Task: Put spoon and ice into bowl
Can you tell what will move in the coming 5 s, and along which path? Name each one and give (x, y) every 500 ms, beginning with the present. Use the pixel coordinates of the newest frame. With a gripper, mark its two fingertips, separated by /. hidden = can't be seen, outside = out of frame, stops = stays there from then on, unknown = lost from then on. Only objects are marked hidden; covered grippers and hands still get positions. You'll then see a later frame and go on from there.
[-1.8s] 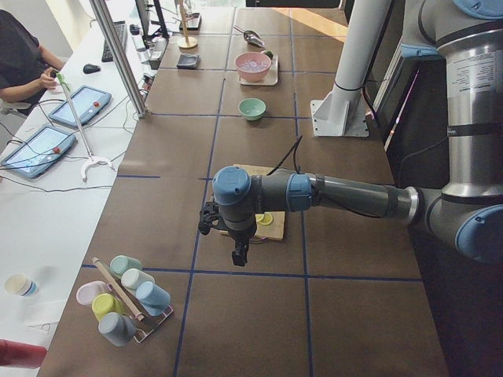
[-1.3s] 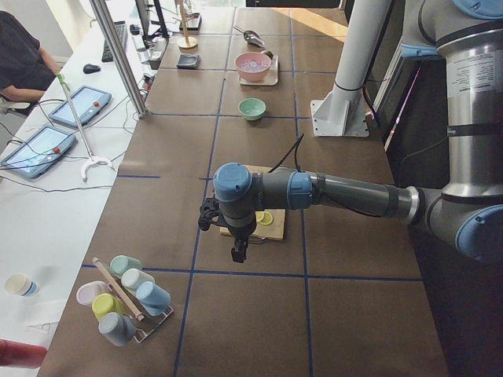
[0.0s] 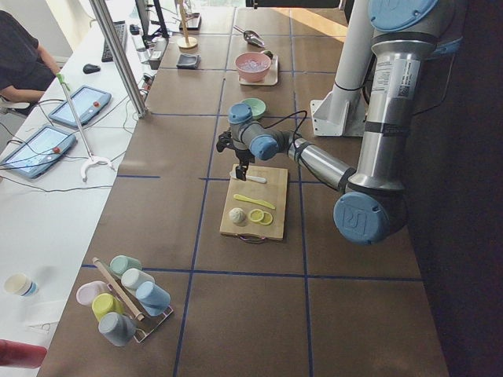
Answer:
white spoon: (248, 177) (248, 177) (248, 177) (248, 176) (248, 175) (248, 174) (251, 155) (255, 133) (258, 111) (259, 104) (258, 106)
left gripper: (240, 181)/(243, 177) (241, 181)/(244, 178) (242, 182)/(245, 179) (242, 182)/(245, 179) (244, 179)/(246, 176) (246, 176)/(247, 174) (249, 158)/(250, 155) (254, 135)/(254, 133) (259, 113)/(259, 111) (257, 110)/(257, 108) (251, 118)/(252, 115)
right gripper: (255, 9)/(256, 8) (255, 9)/(256, 8) (255, 9)/(257, 8) (256, 9)/(257, 9) (256, 9)/(257, 9) (256, 9)/(258, 9) (256, 10)/(258, 9) (256, 10)/(258, 9) (256, 10)/(258, 9) (253, 18)/(255, 17) (248, 30)/(250, 29)

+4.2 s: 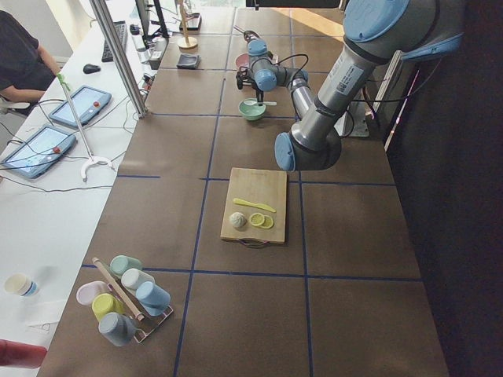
left gripper: (260, 105)/(260, 103) (255, 113)/(255, 110) (249, 120)/(251, 118) (246, 125)/(247, 123) (244, 127)/(246, 124) (242, 129)/(244, 126) (242, 130)/(243, 128) (243, 132)/(244, 130) (244, 134)/(245, 132) (242, 148)/(243, 146) (240, 156)/(242, 153)
right gripper: (256, 10)/(258, 9) (252, 22)/(253, 21) (247, 35)/(248, 33) (246, 44)/(248, 42) (249, 50)/(253, 49) (251, 56)/(257, 56) (253, 60)/(259, 60) (252, 61)/(258, 61) (251, 62)/(257, 62) (257, 77)/(261, 76) (259, 89)/(262, 87)

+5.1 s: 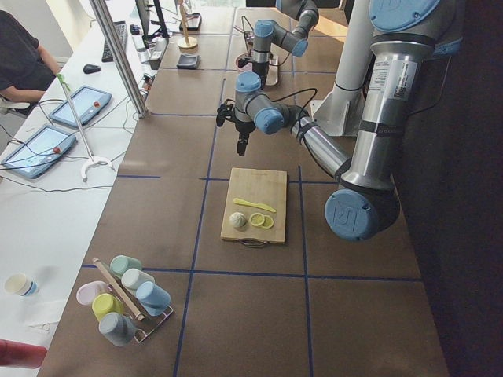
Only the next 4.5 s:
left gripper: (240, 156)/(242, 153) (240, 158)/(242, 156) (239, 161)/(241, 159) (229, 194)/(231, 191) (217, 229)/(220, 226) (215, 246)/(219, 243) (215, 259)/(219, 255) (216, 269)/(220, 265) (221, 274)/(224, 270) (225, 278)/(228, 274)
right gripper: (259, 91)/(262, 90) (253, 77)/(258, 75) (247, 62)/(254, 58) (251, 33)/(254, 31) (255, 12)/(257, 11) outside outside outside outside outside

